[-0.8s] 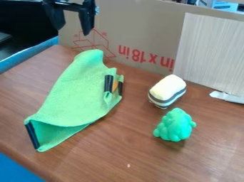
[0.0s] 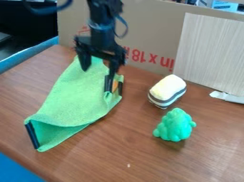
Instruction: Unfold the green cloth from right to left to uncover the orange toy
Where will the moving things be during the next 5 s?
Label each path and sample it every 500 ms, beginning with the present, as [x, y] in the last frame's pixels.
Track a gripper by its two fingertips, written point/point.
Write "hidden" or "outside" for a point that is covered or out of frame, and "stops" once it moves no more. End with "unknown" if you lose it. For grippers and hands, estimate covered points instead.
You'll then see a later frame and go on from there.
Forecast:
green cloth: [77, 101] [77, 101] [76, 101] [76, 101] [68, 100] [60, 98] [53, 97] [51, 97] [48, 97] stops
black robot gripper: [85, 71]/[111, 78] [86, 73]/[106, 79] [87, 75]/[101, 79] [89, 77]/[97, 80] [62, 76]/[69, 78] [29, 73]/[36, 76] [9, 72]/[16, 74] outside outside outside outside

